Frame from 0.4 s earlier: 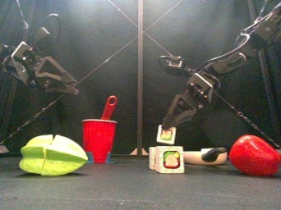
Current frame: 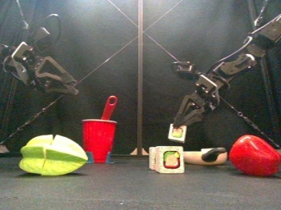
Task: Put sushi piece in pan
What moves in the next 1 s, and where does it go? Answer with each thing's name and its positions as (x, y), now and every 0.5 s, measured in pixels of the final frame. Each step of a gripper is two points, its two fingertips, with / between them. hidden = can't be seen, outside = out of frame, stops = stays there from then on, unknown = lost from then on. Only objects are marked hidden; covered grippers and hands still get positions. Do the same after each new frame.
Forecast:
toy sushi piece: (177, 133) (194, 132) (192, 137)
robot's right gripper: (176, 118)/(177, 122) (193, 117)/(196, 122) (191, 122)/(195, 126)

